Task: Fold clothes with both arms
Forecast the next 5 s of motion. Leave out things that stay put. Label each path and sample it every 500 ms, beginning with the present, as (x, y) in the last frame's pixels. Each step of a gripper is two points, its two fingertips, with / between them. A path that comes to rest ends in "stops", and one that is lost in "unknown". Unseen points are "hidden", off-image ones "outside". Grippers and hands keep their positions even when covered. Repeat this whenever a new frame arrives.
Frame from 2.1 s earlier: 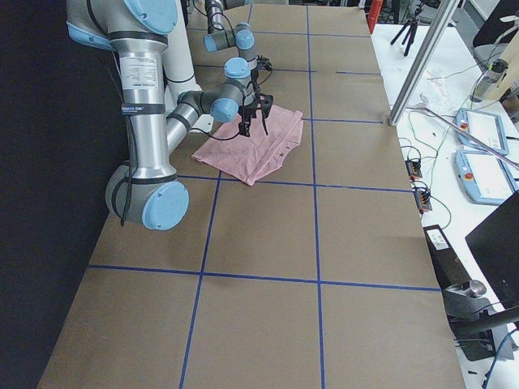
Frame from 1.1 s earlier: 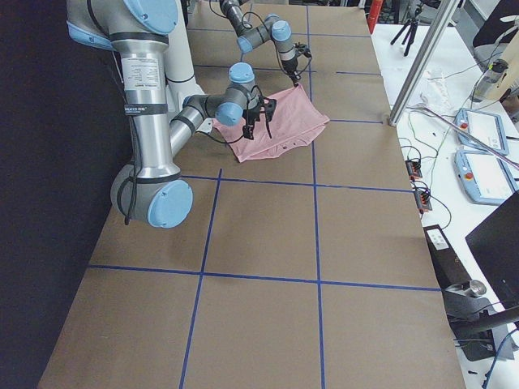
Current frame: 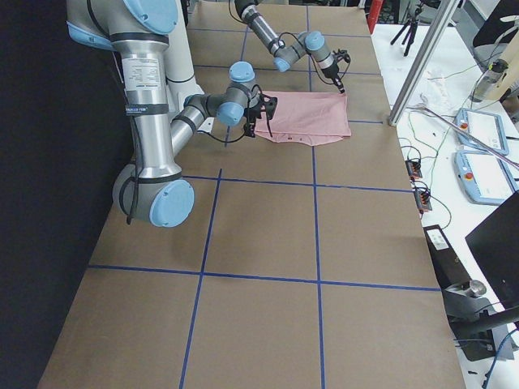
robot's left gripper: (342, 93)/(342, 93) (341, 87)/(344, 92) (310, 72)/(316, 78) (264, 82)/(274, 89) (248, 89)/(257, 96) (246, 89)/(255, 97) (247, 91)/(254, 96) (252, 93)/(252, 94) (250, 88)/(250, 88) stops
robot's right gripper: (259, 119)/(253, 136) (261, 115)/(256, 133) (262, 114)/(256, 131) (262, 114)/(257, 131) (262, 114)/(257, 131) (262, 114)/(257, 131) (263, 114)/(257, 131) (263, 114)/(257, 131) (262, 114)/(256, 131) (256, 118)/(246, 132) (254, 116)/(243, 128)

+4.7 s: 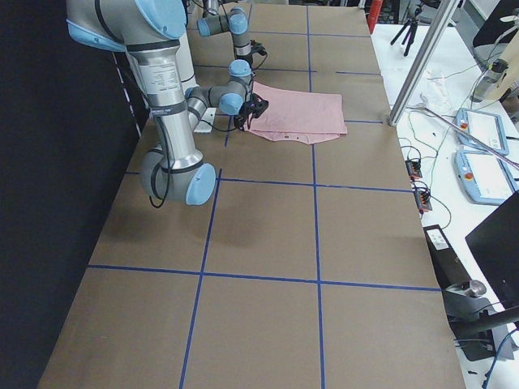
pink shirt: (296, 114) (296, 114) (296, 114) (296, 114) (296, 114) (296, 114) (295, 114) (295, 114) (284, 113) stops
robot's left gripper: (250, 86)/(250, 87) (249, 87)/(250, 87) (249, 87)/(250, 87) (249, 87)/(250, 87) (249, 87)/(250, 87) (249, 87)/(250, 87) (249, 87)/(250, 87) (249, 86)/(250, 86) (239, 81)/(239, 81) (233, 77)/(233, 78) (253, 72)/(254, 73)
robot's right gripper: (254, 118)/(243, 130) (255, 116)/(244, 127) (256, 120)/(245, 131) (257, 122)/(246, 133) (257, 123)/(246, 132) (255, 126)/(249, 132) (253, 126)/(253, 127) (253, 124)/(252, 125) (242, 118)/(242, 119) (238, 113)/(237, 114) (257, 111)/(256, 112)

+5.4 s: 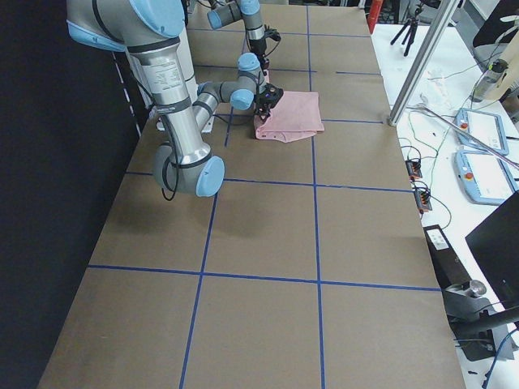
pink shirt: (285, 113) (293, 114) (301, 115) (305, 116) stops
robot's left gripper: (264, 76)/(265, 77) (290, 76)/(290, 76) (319, 78)/(324, 80) (319, 73)/(330, 76) (322, 65)/(331, 68) (322, 59)/(331, 63) (322, 57)/(331, 61) (321, 56)/(329, 60) (320, 55)/(328, 59) (326, 40)/(333, 44) (331, 9)/(332, 16)
robot's right gripper: (269, 115)/(268, 116) (296, 116)/(295, 117) (330, 122)/(327, 125) (348, 121)/(336, 134) (339, 106)/(331, 120) (314, 100)/(315, 112) (311, 108)/(315, 117) (318, 115)/(323, 123) (340, 119)/(347, 126) (364, 139)/(374, 152) (367, 204)/(382, 225)

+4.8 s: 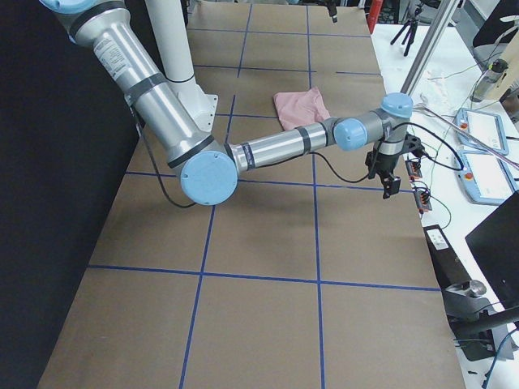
robot's left gripper: (331, 18)/(334, 24) outside/(323, 3) outside outside outside outside/(291, 0) outside/(289, 1) stops
robot's right gripper: (371, 180)/(385, 198) (343, 243)/(354, 272) (310, 252)/(312, 284) (306, 232)/(305, 260) (302, 224)/(301, 251) (291, 232)/(290, 259) stops

